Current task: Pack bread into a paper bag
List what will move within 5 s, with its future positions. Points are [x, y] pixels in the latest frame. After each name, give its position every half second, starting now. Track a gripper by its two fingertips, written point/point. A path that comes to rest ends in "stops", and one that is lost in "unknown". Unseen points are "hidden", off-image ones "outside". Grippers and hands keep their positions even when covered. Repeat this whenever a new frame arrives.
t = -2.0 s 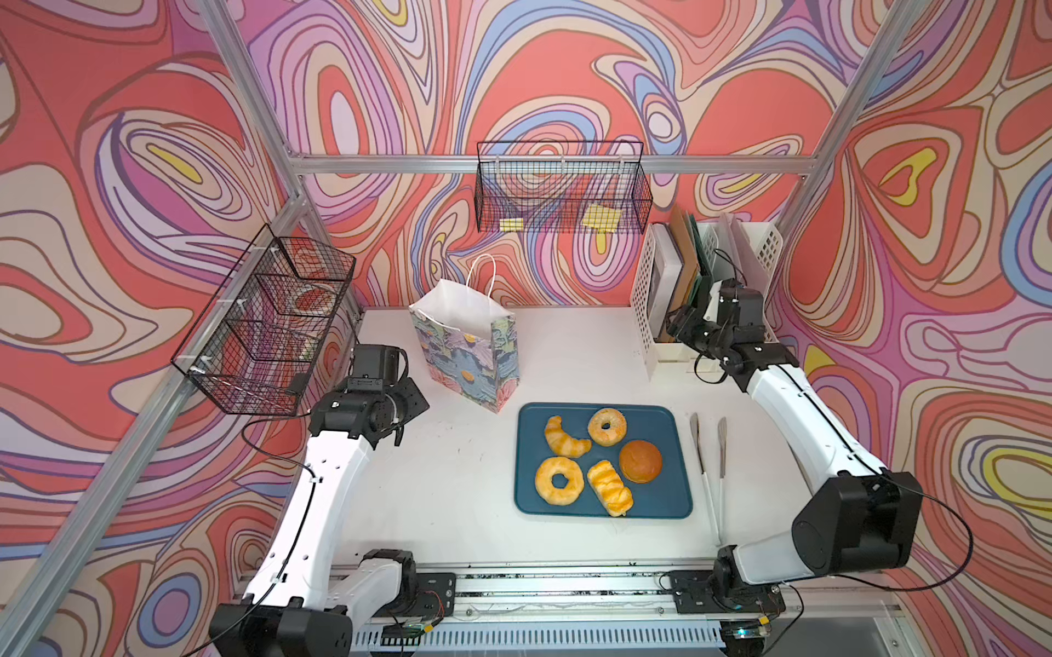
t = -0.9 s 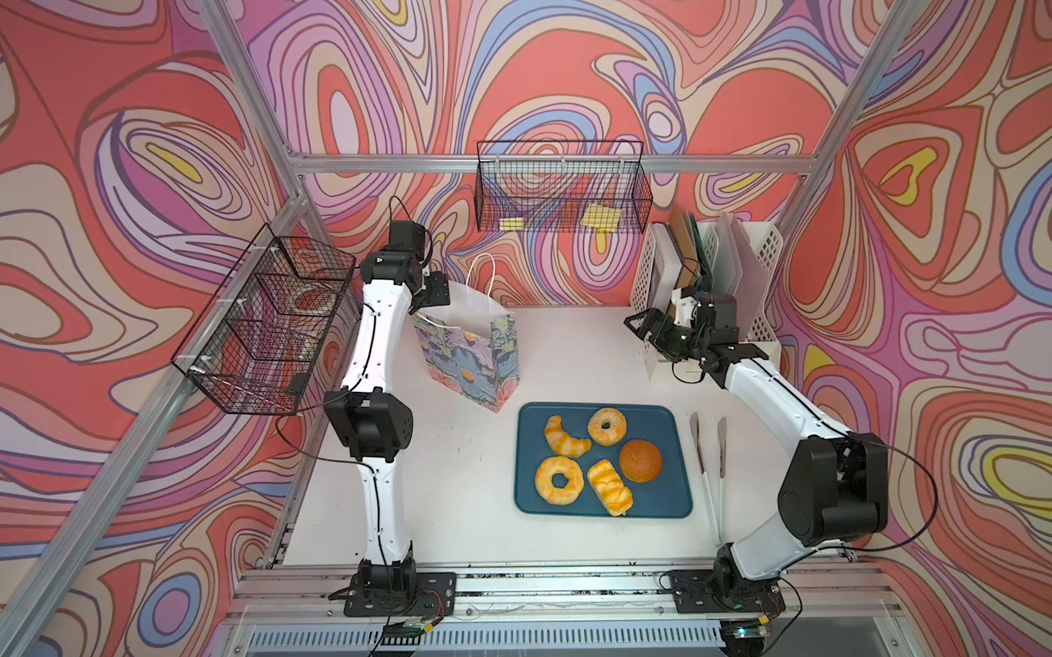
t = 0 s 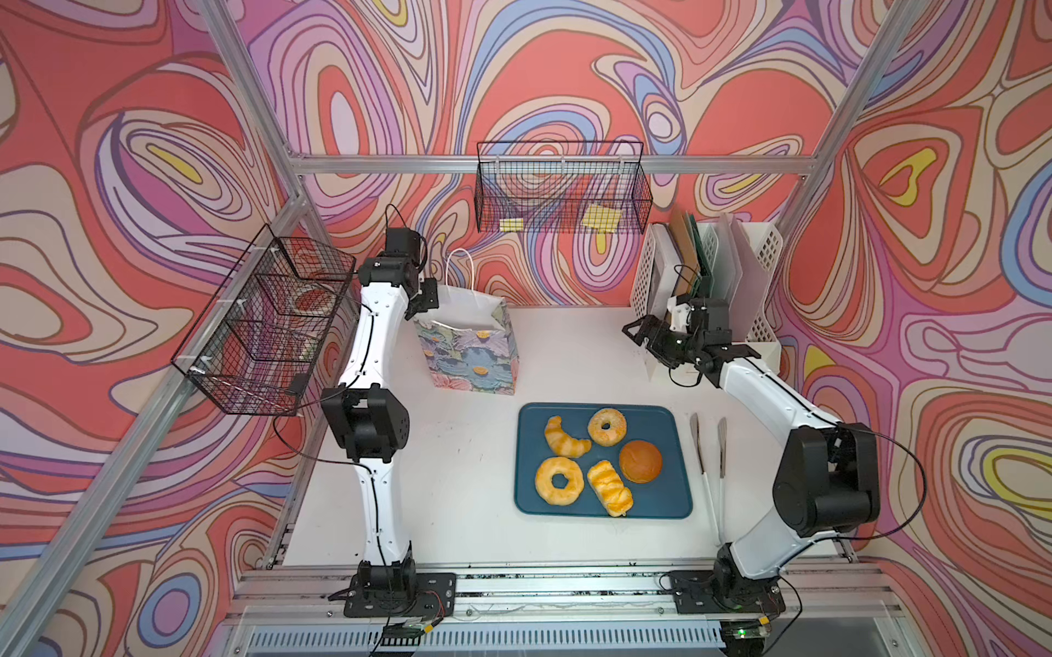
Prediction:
floral paper bag: [467, 338] [462, 340] [477, 365] [470, 374] [468, 376] [460, 384] [459, 387] [454, 391] stops
robot's left gripper: [421, 302]/[423, 302] [419, 309]/[422, 309] [428, 357]/[432, 356] [424, 360]/[428, 360] [425, 364]/[431, 364] [424, 369]/[431, 369] [419, 371]/[431, 369] [416, 374]/[431, 372] [398, 370]/[445, 363] [386, 349]/[436, 341] [404, 361]/[446, 351]
robot's right gripper: [624, 329]/[646, 346] [623, 330]/[644, 347] [610, 333]/[632, 349] [566, 338]/[587, 352] [519, 364]/[539, 377] [503, 379]/[524, 390] [498, 385]/[520, 396] [490, 385]/[512, 396] [490, 383]/[513, 394] [497, 374]/[522, 384] [628, 339]/[667, 351]

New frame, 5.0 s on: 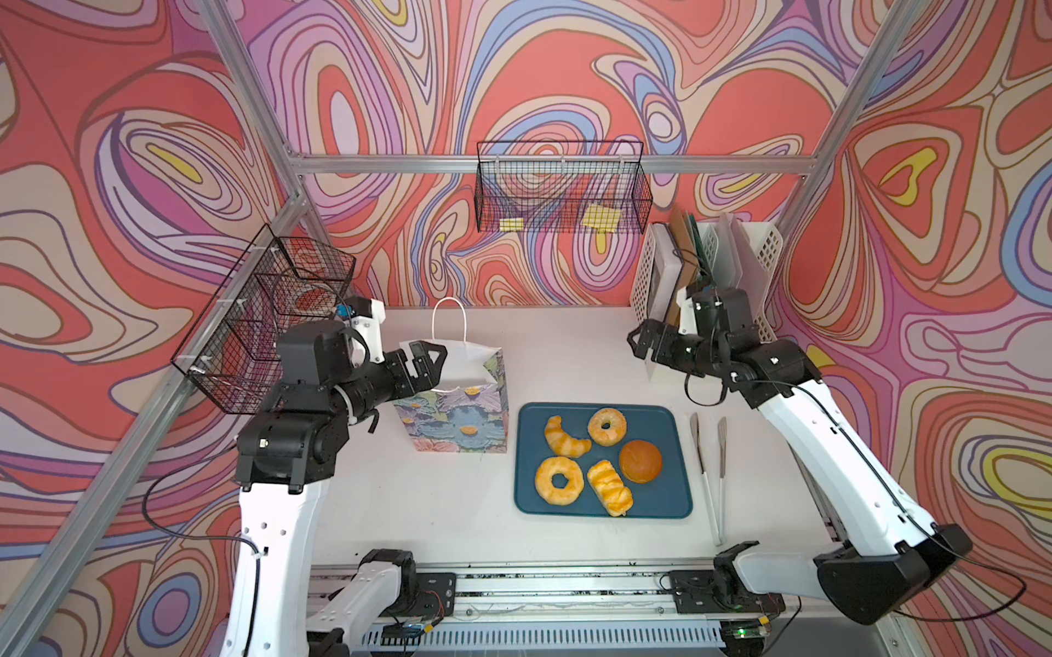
robot's left gripper: [404, 361]/[446, 351] [438, 400]/[470, 391] [460, 410]/[488, 411] [483, 433]/[504, 435] [489, 431]/[508, 432] [491, 426]/[510, 426] [492, 424]/[511, 425] [497, 422]/[516, 422] stops
robot's right gripper: [628, 339]/[667, 351] [672, 451]/[720, 466] [704, 487]/[754, 508] [700, 489]/[746, 507] [691, 455]/[739, 476] [686, 464]/[731, 484] [702, 459]/[745, 480] [693, 460]/[733, 481] [690, 471]/[731, 491] [696, 460]/[736, 481] [692, 472]/[730, 490]

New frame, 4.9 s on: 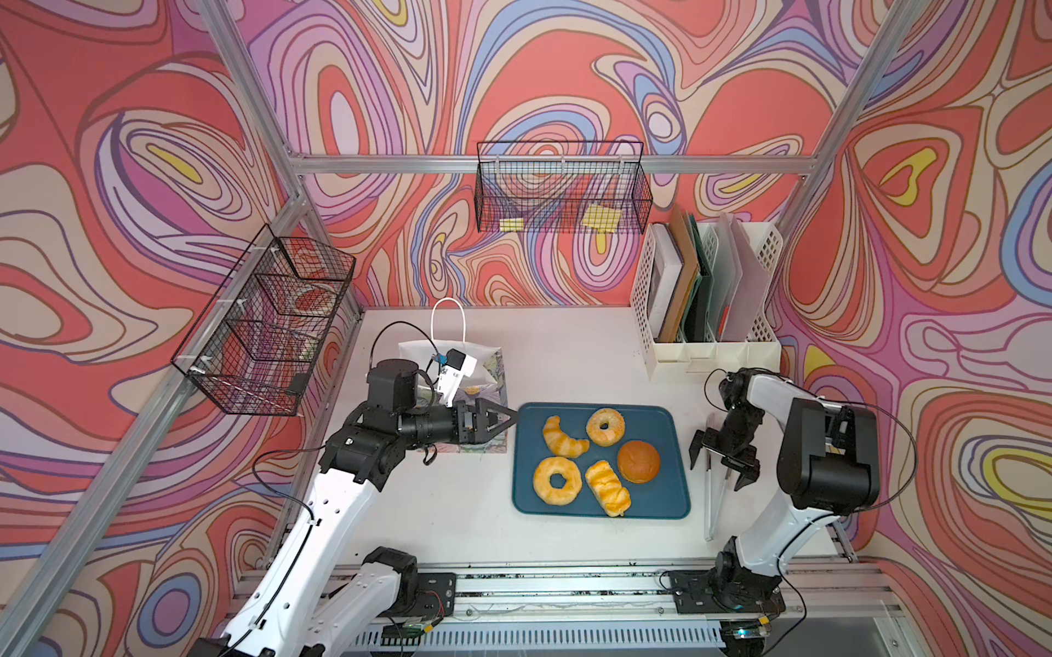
white-handled tongs: [717, 476] [707, 473] [707, 470] [710, 461] [715, 442] [713, 438] [708, 452] [704, 466] [698, 471] [692, 471] [684, 471]
robot's right gripper: [693, 470]/[733, 489] [693, 474]/[716, 486] [697, 467]/[715, 478] [697, 460]/[713, 471] [700, 439]/[714, 452] [699, 432]/[712, 446] [690, 447]/[703, 462] [686, 461]/[701, 475] [682, 474]/[698, 489] [674, 469]/[691, 484] [670, 469]/[687, 484]

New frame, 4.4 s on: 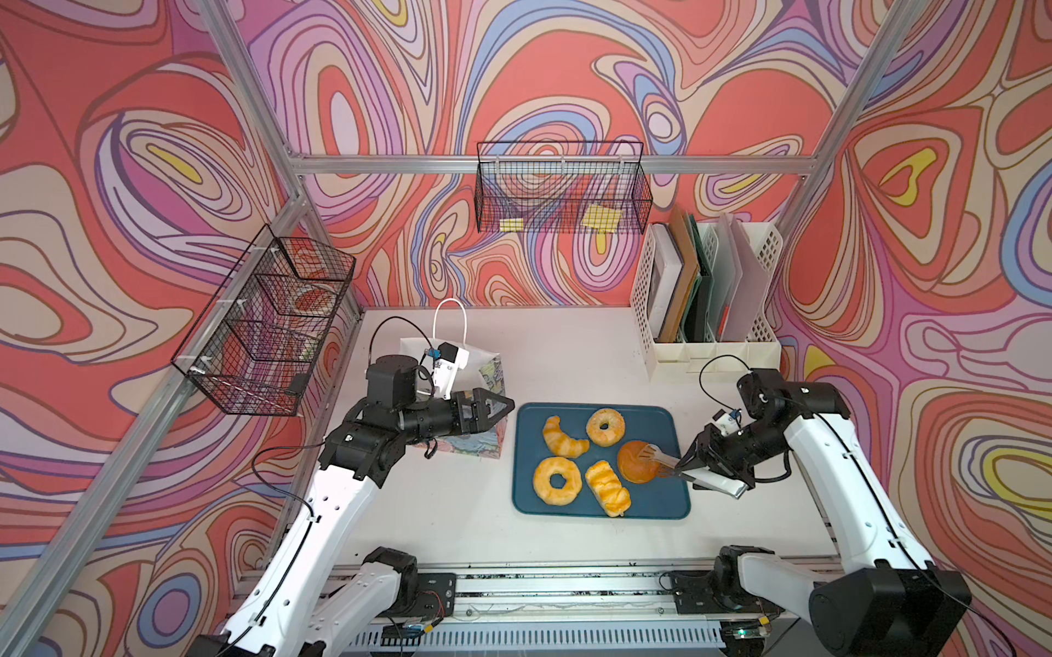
white-handled tongs: [694, 471] [685, 471] [677, 471] [669, 471] [670, 466] [671, 462] [676, 440] [641, 405] [597, 378] [551, 374] [533, 383]
round orange-brown bun: [639, 462] [638, 457] [636, 452] [634, 447] [634, 440] [633, 434] [634, 401] [591, 360] [542, 328] [492, 322] [471, 332]
robot's left gripper: [489, 409]/[513, 405] [488, 409]/[512, 406] [485, 410]/[510, 407] [483, 413]/[508, 411] [482, 415]/[507, 413] [483, 415]/[508, 412] [479, 407]/[505, 405] [412, 384]/[449, 373] [368, 410]/[410, 387] [356, 425]/[398, 400] [359, 429]/[401, 404]
robot's right gripper: [676, 470]/[693, 485] [671, 468]/[688, 483] [668, 472]/[684, 485] [657, 470]/[673, 481] [657, 469]/[664, 474] [659, 460]/[665, 464] [664, 437]/[669, 441] [641, 396]/[645, 399] [596, 368]/[600, 370] [530, 378]/[534, 380] [524, 374]/[527, 375]

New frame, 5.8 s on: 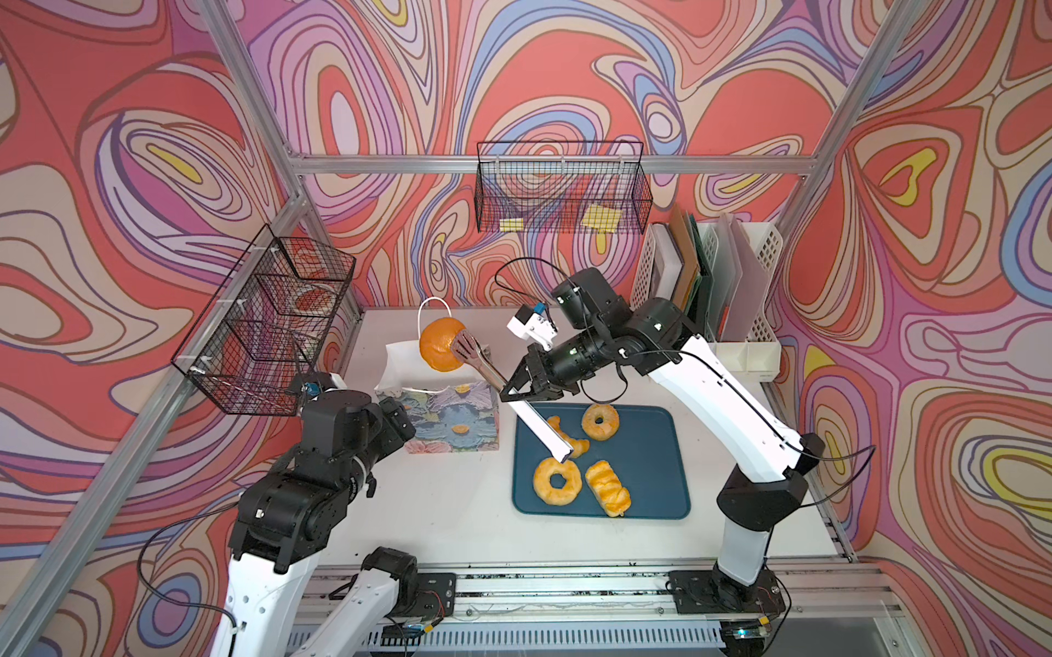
white-handled tongs: [511, 397] [498, 401] [495, 407] [491, 404] [510, 391] [552, 383] [607, 423] [635, 435] [638, 444] [638, 437] [638, 431]
round orange-brown bun: [444, 343] [437, 355] [437, 365] [431, 391] hidden hidden hidden hidden hidden hidden hidden
robot's right gripper: [503, 398]/[506, 399] [491, 402]/[494, 403] [487, 408]/[491, 409] [483, 406]/[490, 408] [481, 397]/[489, 398] [546, 372]/[552, 374] [598, 422]/[605, 425] [625, 433]/[633, 436] [628, 443]/[639, 447] [629, 441]/[642, 445] [629, 433]/[641, 437]

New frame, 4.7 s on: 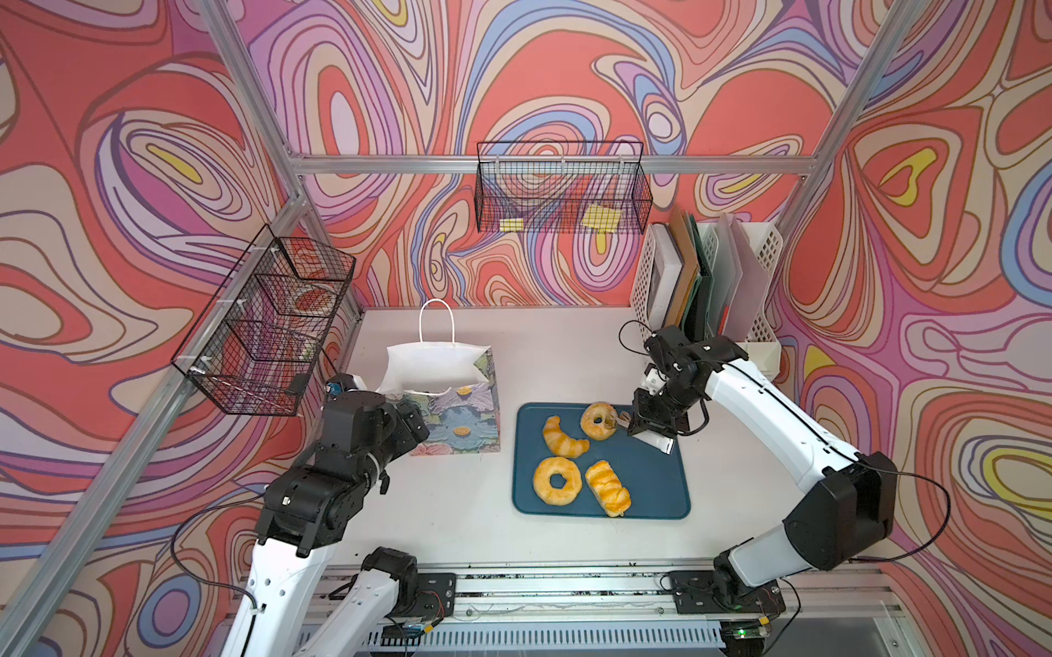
white-handled tongs: [638, 432] [638, 430] [638, 419] [639, 412] [639, 415] [637, 419] [634, 426] [633, 430] [631, 422] [623, 388] [594, 376]
small sugared ring doughnut: [598, 420] [597, 417] [597, 416] [597, 416] [597, 416] [596, 416] [594, 416] [593, 416] [590, 411] [572, 363] [530, 342]
robot's right gripper: [629, 433]/[643, 438] [628, 429]/[638, 432] [626, 418]/[635, 421] [629, 417]/[640, 420] [628, 419]/[643, 423] [627, 421]/[642, 425] [622, 426]/[636, 431] [624, 431]/[633, 434] [623, 424]/[631, 427] [618, 389]/[625, 391] [585, 365]/[591, 367]

